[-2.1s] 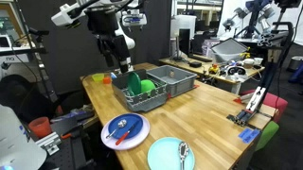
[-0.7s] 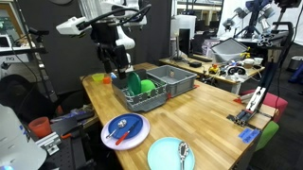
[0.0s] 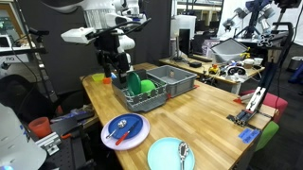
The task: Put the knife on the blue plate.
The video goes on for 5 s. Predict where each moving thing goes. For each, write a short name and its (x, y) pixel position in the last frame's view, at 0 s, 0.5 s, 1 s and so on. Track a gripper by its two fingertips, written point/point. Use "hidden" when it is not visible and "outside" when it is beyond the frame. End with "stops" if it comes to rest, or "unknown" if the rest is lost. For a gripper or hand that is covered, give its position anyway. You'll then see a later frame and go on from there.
gripper: (124, 82)/(110, 77) (124, 82)/(110, 78) (126, 92)/(109, 90) (126, 92)/(109, 91) (123, 106)/(106, 103) (125, 114)/(107, 112) (123, 118)/(105, 115) (121, 134)/(103, 130) (128, 139)/(110, 136) (131, 140)/(115, 138) (128, 141)/(122, 140)

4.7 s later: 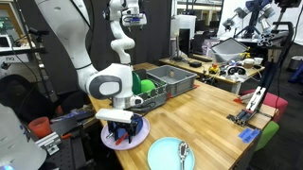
red-handled knife: (127, 133) (129, 132) (130, 131) (135, 130) (141, 129) (139, 138) (137, 146) (138, 147) (140, 144) (139, 146) (143, 151)
gripper: (130, 141)/(118, 139) (127, 141)/(124, 140) (128, 141)/(125, 140) (133, 132)/(130, 131) (133, 141)/(130, 138) (128, 149)/(128, 145) (120, 158)/(120, 154) (126, 153)/(125, 149) (127, 152)/(126, 148) (126, 152)/(126, 148) (128, 160)/(128, 156)

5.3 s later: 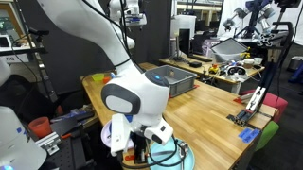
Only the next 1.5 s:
red-handled knife: (151, 155) (157, 153) (159, 154) (160, 154)
gripper: (136, 163)/(136, 158) (140, 162)/(139, 158) (142, 164)/(141, 158) (144, 168)/(139, 151)

